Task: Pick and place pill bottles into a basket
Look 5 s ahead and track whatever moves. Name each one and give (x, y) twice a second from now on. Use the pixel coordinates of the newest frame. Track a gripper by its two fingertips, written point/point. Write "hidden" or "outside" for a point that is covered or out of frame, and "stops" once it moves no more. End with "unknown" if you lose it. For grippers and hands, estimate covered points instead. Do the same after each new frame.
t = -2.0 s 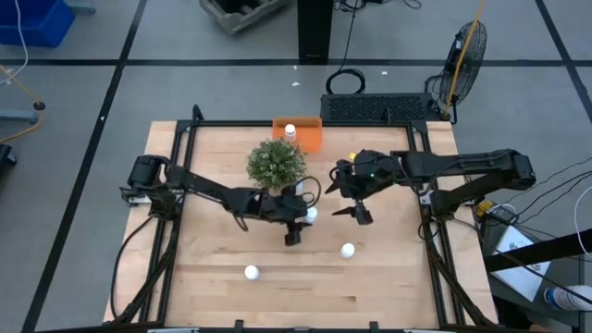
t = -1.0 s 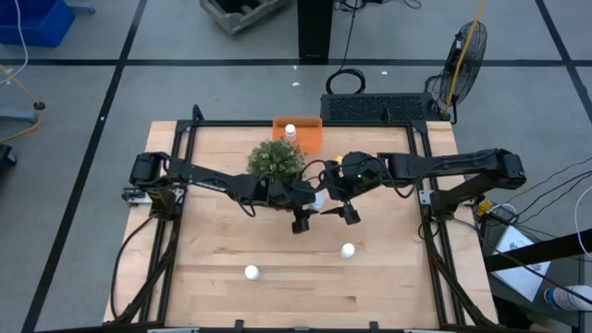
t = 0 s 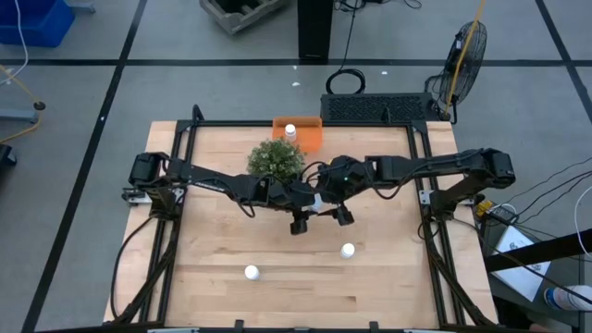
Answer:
white pill bottle: (315, 203) (315, 203) (324, 193) (332, 184) (333, 158) (329, 130) (319, 117) (315, 116) (313, 119) (312, 123) (312, 128)
robot's left gripper: (316, 201)/(317, 212) (315, 201)/(316, 212) (316, 200)/(317, 213) (312, 193)/(314, 216) (307, 222)/(305, 246) (306, 227)/(306, 252) stops
robot's right gripper: (317, 214)/(311, 196) (317, 212)/(311, 197) (316, 209)/(313, 199) (327, 196)/(325, 187) (335, 155)/(335, 145) (323, 135)/(324, 127) (316, 117)/(316, 109) (314, 119)/(315, 111) (310, 118)/(311, 111) (310, 124)/(311, 117) (311, 130)/(312, 124)

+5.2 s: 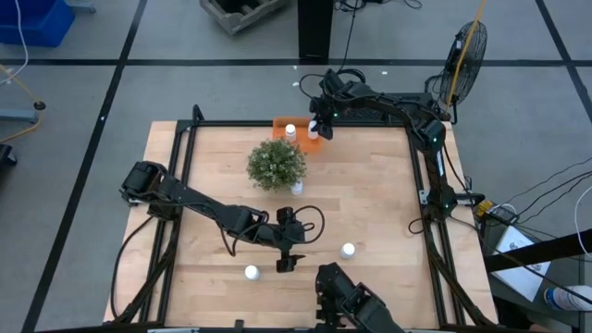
robot's left gripper: (305, 230)/(305, 256) (305, 231)/(305, 256) (305, 231)/(305, 257) (304, 231)/(304, 257) (285, 241)/(285, 266) (284, 232)/(286, 257) (290, 226)/(294, 250) (293, 228)/(297, 252) (293, 229)/(297, 252) (294, 230)/(297, 254) (294, 226)/(297, 249)
robot's right gripper: (311, 130)/(312, 124) (312, 131)/(313, 125) (312, 133)/(313, 123) (313, 128)/(314, 115) (330, 168)/(329, 153) (327, 198)/(324, 184) (315, 198)/(313, 184) (312, 192)/(312, 179) (308, 189)/(310, 176) (305, 197)/(305, 183) (304, 198)/(305, 181)

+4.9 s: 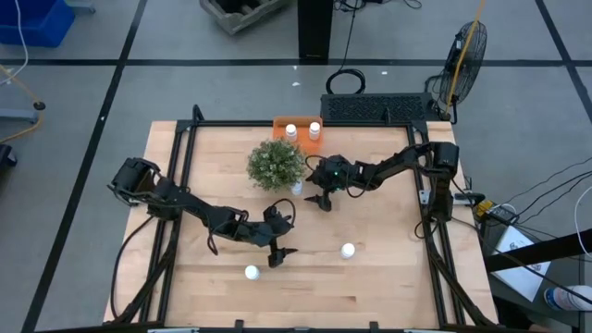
white pill bottle: (297, 186) (297, 186) (297, 186) (297, 186) (298, 188) (300, 191) (302, 198) (304, 205) (306, 212) (300, 214) (293, 217)
robot's left gripper: (294, 227)/(298, 250) (293, 226)/(297, 249) (294, 227)/(297, 250) (294, 228)/(297, 251) (294, 229)/(297, 253) (294, 230)/(297, 253) (298, 226)/(299, 251) (299, 204)/(301, 231) (299, 195)/(300, 222) (296, 197)/(296, 223) (286, 202)/(285, 228)
robot's right gripper: (304, 198)/(305, 181) (303, 199)/(304, 181) (300, 197)/(301, 179) (297, 198)/(298, 180) (294, 199)/(295, 183) (298, 199)/(298, 192) (307, 213)/(307, 204) (309, 223)/(308, 214) (303, 219)/(302, 210) (300, 219)/(298, 210) (286, 228)/(283, 218)

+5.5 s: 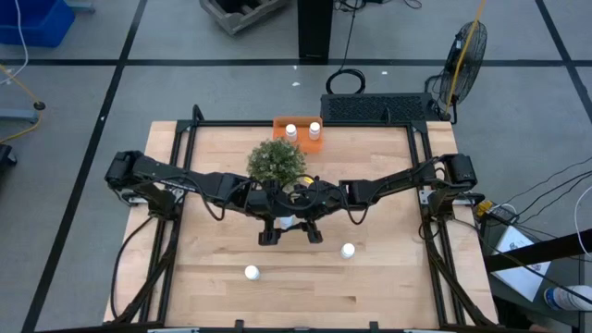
white pill bottle: (287, 219) (288, 218) (287, 217) (287, 219) (289, 221) (292, 220) (291, 215) (289, 184) (284, 141) (286, 114) (293, 110)
robot's left gripper: (289, 204)/(288, 230) (289, 197)/(291, 223) (290, 195)/(292, 221) (290, 202)/(290, 228) (290, 204)/(291, 229) (291, 209)/(291, 224) (291, 211)/(291, 222) (292, 176)/(293, 188) (282, 119)/(285, 130) (286, 109)/(288, 119) (295, 102)/(297, 111)
robot's right gripper: (287, 228)/(284, 219) (287, 226)/(284, 217) (288, 227)/(285, 217) (288, 227)/(285, 218) (288, 227)/(285, 218) (288, 227)/(285, 218) (292, 234)/(286, 217) (304, 232)/(300, 215) (303, 237)/(299, 220) (307, 207)/(306, 191) (312, 199)/(312, 184)

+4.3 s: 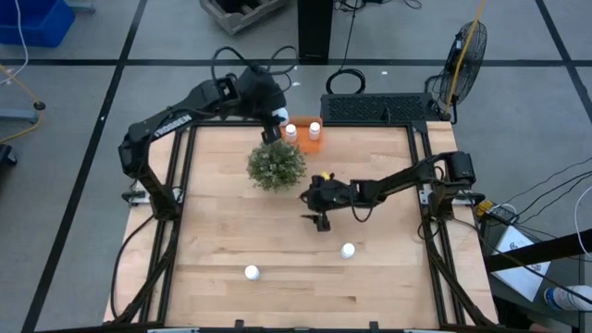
white pill bottle: (280, 116) (292, 112) (295, 111) (296, 115) (296, 119) (299, 125) (303, 129) stops
robot's left gripper: (281, 108)/(284, 118) (294, 101)/(296, 111) (294, 106)/(296, 114) (298, 107)/(299, 116) (297, 113)/(298, 121) (299, 121)/(300, 128) (305, 123)/(305, 131) (302, 122)/(303, 129) (302, 125)/(303, 132) stops
robot's right gripper: (300, 215)/(299, 198) (311, 198)/(312, 183) (311, 203)/(311, 188) stops

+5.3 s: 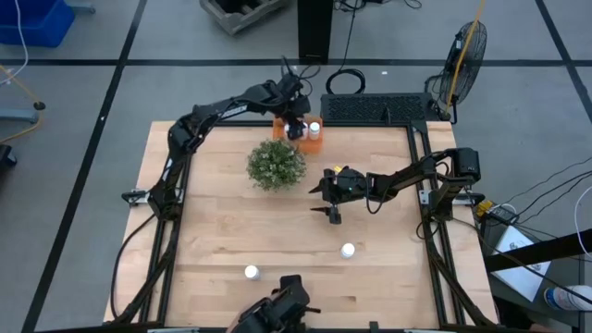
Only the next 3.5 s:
robot's left gripper: (304, 117)/(305, 127) (292, 119)/(293, 131) (280, 175)/(277, 187) (284, 216)/(281, 228) (287, 228)/(284, 240) stops
robot's right gripper: (310, 208)/(309, 193) (309, 202)/(308, 186) (344, 202)/(343, 184) (360, 232)/(358, 217) (371, 253)/(366, 239) (372, 252)/(366, 234) (364, 248)/(360, 229) (361, 261)/(356, 243)

